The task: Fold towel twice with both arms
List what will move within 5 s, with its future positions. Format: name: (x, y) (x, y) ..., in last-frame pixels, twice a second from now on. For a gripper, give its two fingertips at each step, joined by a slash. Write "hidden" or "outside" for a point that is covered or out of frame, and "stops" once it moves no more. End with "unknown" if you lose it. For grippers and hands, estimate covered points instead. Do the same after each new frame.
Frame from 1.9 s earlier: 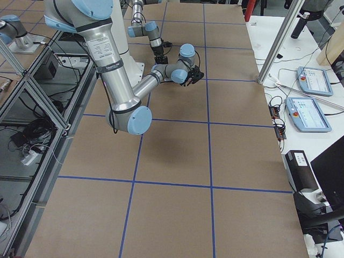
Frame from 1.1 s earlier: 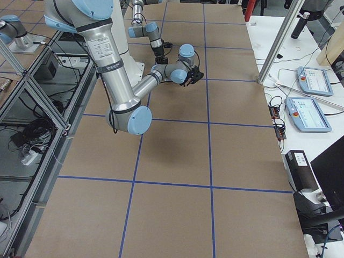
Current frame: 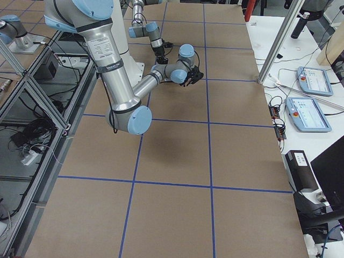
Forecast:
robot's left gripper: (165, 71)/(165, 71) (166, 71)/(166, 71) (167, 70)/(167, 70) (170, 68)/(170, 68) (176, 66)/(176, 66) (183, 67)/(183, 67) (191, 69)/(191, 69) (198, 69)/(198, 69) (202, 69)/(202, 69) (204, 69)/(204, 69) (206, 70)/(207, 70)
robot's right gripper: (194, 78)/(184, 86) (194, 79)/(184, 86) (195, 79)/(185, 86) (195, 78)/(185, 86) (195, 79)/(185, 86) (195, 79)/(185, 87) (197, 86)/(187, 93) stops

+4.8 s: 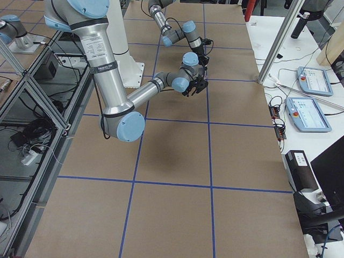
robot's left gripper: (206, 70)/(206, 70) (208, 70)/(212, 70) (207, 66)/(216, 66) (200, 57)/(208, 57) (198, 52)/(206, 52) stops
robot's right gripper: (197, 88)/(188, 96) (198, 87)/(188, 95) (196, 85)/(187, 93) (198, 79)/(189, 87) (202, 74)/(195, 83) (203, 74)/(200, 82) (203, 75)/(201, 82) (202, 78)/(201, 83) stops

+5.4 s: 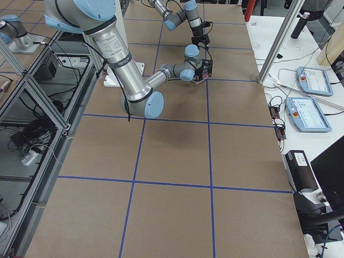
robot's right gripper: (201, 79)/(201, 79) (200, 80)/(200, 80) (201, 77)/(200, 83) (201, 68)/(199, 79) (200, 68)/(197, 79) (200, 70)/(197, 81) (199, 71)/(196, 81) (198, 74)/(197, 81) (198, 76)/(196, 83) stops

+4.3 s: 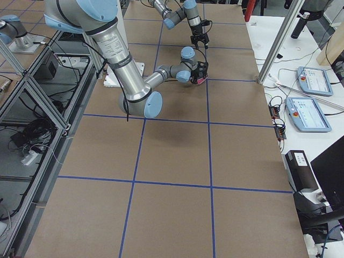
robot's left gripper: (198, 50)/(206, 49) (197, 50)/(206, 49) (197, 50)/(206, 49) (197, 50)/(206, 50) (198, 50)/(206, 50) (198, 50)/(206, 50) (198, 50)/(206, 50) (198, 50)/(206, 50) (198, 50)/(206, 50) (199, 51)/(207, 51) (201, 56)/(210, 55)
robot's right gripper: (198, 77)/(196, 83) (197, 77)/(196, 82) (197, 77)/(196, 81) (196, 78)/(196, 80) (196, 78)/(196, 80) (195, 79)/(195, 79) (197, 77)/(197, 77) (200, 77)/(200, 77) (200, 79)/(199, 80) (201, 76)/(199, 85) (204, 82)/(202, 93)

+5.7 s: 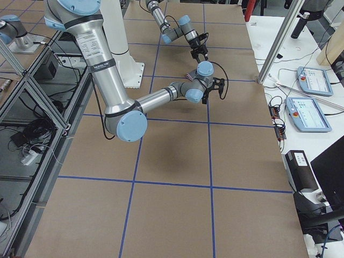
robot's left gripper: (200, 63)/(207, 60) (198, 65)/(205, 62) (199, 67)/(206, 64) (200, 69)/(206, 66) (200, 71)/(207, 68) (200, 71)/(206, 68) (200, 71)/(206, 68) (200, 71)/(206, 68) (200, 70)/(206, 67) (199, 60)/(205, 57) (198, 40)/(203, 39)
robot's right gripper: (207, 89)/(205, 102) (207, 91)/(205, 104) (207, 92)/(205, 104) (207, 92)/(204, 104) (207, 92)/(204, 104) (207, 91)/(204, 104) (206, 91)/(204, 104) (206, 91)/(204, 104) (207, 91)/(204, 104) (208, 93)/(206, 105) (211, 104)/(209, 118)

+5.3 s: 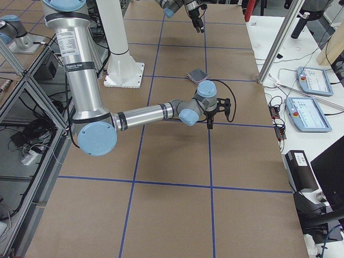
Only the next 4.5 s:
robot's left gripper: (198, 30)/(201, 31) (196, 16)/(195, 21) (192, 7)/(190, 12) (188, 1)/(188, 5) outside/(187, 2) stops
robot's right gripper: (212, 116)/(212, 130) (213, 135)/(215, 150) (209, 144)/(212, 161) (205, 149)/(208, 167) (203, 152)/(206, 169) stops

